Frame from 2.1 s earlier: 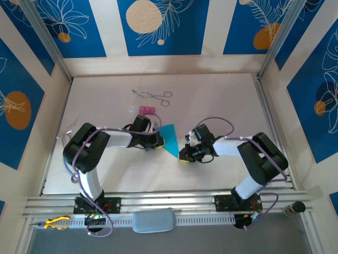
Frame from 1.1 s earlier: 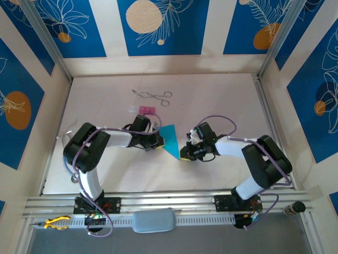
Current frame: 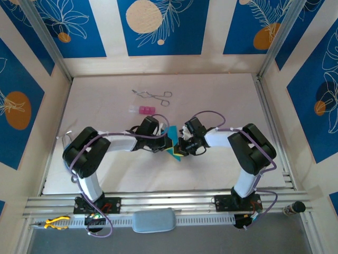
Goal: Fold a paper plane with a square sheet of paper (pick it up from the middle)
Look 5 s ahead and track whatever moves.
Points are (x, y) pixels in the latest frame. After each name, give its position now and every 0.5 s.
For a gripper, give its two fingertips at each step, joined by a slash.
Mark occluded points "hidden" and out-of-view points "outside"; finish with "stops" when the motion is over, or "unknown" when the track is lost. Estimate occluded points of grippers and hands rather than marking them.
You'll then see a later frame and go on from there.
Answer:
blue folded paper: (168, 140) (169, 141) (170, 142) (172, 144) (172, 144) (172, 144) (173, 144) (174, 143) stops
robot's left gripper: (172, 146)/(172, 146) (165, 145)/(165, 145) (157, 142)/(157, 142) (157, 139)/(159, 138) (158, 138)/(161, 136) (158, 140)/(161, 137) (158, 140)/(161, 137) (158, 141)/(162, 138) (160, 142)/(165, 139) (163, 141)/(166, 137) (164, 140)/(167, 137)
robot's right gripper: (175, 153)/(175, 153) (176, 154)/(176, 154) (177, 155)/(177, 155) (184, 145)/(186, 145) (181, 145)/(185, 146) (180, 145)/(182, 146) (180, 146)/(181, 146) (179, 144)/(179, 144) (181, 142)/(181, 142) stops

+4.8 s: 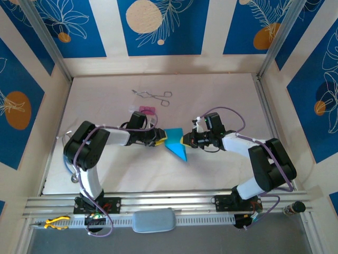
blue folded paper: (175, 142) (175, 142) (175, 142) (171, 142) (169, 141) stops
robot's left gripper: (164, 141)/(167, 138) (164, 141)/(167, 138) (166, 139)/(166, 139) (162, 137)/(163, 137) (160, 133)/(160, 133) (160, 134)/(160, 133) (160, 134)/(161, 133) (160, 134)/(161, 133) (160, 135)/(161, 133) (157, 136)/(161, 132) (157, 137)/(162, 131)
robot's right gripper: (181, 142)/(181, 142) (181, 142)/(181, 142) (182, 142)/(182, 142) (188, 142)/(191, 142) (176, 157)/(182, 151) (172, 151)/(177, 145) (174, 149)/(178, 145) (175, 148)/(178, 146) (176, 149)/(176, 149) stops

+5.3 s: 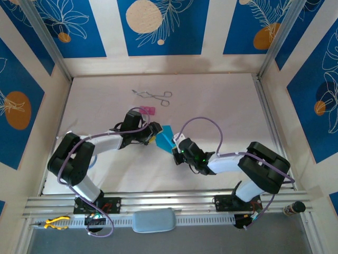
blue folded paper: (166, 141) (166, 141) (165, 141) (162, 143) (162, 142) (163, 142) (163, 142) (162, 142) (162, 141) (162, 142) (160, 144)
robot's left gripper: (155, 137)/(162, 131) (155, 138)/(161, 131) (157, 136)/(163, 130) (158, 135)/(161, 132) (159, 134)/(160, 133) (159, 134)/(160, 133) (159, 134)/(160, 133) (157, 134)/(161, 130) (151, 131)/(156, 126) (151, 132)/(156, 127) (152, 135)/(159, 129)

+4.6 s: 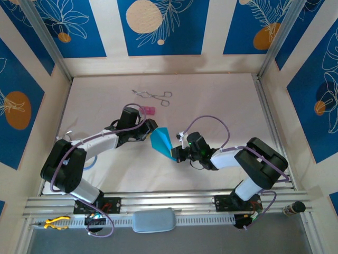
robot's left gripper: (151, 132)/(156, 127) (153, 136)/(159, 130) (156, 134)/(156, 133) (156, 133)/(156, 133) (156, 133)/(156, 133) (155, 135)/(157, 132) (151, 135)/(156, 129) (150, 134)/(154, 131) (155, 133)/(155, 133) (161, 136)/(161, 135) (162, 138)/(162, 138)

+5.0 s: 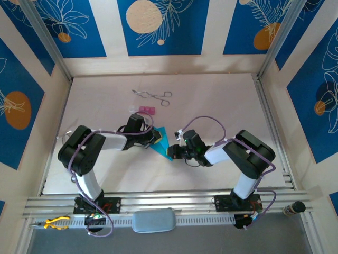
robot's right gripper: (168, 151)/(168, 151) (168, 151)/(168, 151) (168, 151)/(168, 151) (168, 151)/(168, 151) (168, 151)/(169, 151) (171, 155)/(173, 155) (172, 156)/(174, 156) (171, 155)/(172, 155) (171, 158)/(172, 158) (172, 158)/(173, 159) (165, 148)/(165, 148)

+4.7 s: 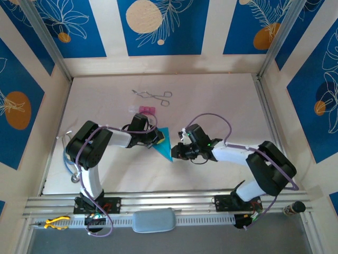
robot's left gripper: (164, 139)/(164, 139) (164, 139)/(164, 139) (164, 139)/(165, 139) (164, 139)/(165, 139) (167, 135)/(168, 134) (170, 144)/(171, 143) stops
robot's right gripper: (171, 154)/(173, 155) (166, 152)/(166, 152) (168, 155)/(168, 155) (169, 157)/(169, 157) (174, 156)/(174, 156) (174, 156)/(174, 156) (174, 156)/(174, 156) (174, 155)/(175, 156) (172, 152)/(172, 152) (175, 158)/(175, 158) (179, 163)/(179, 163)

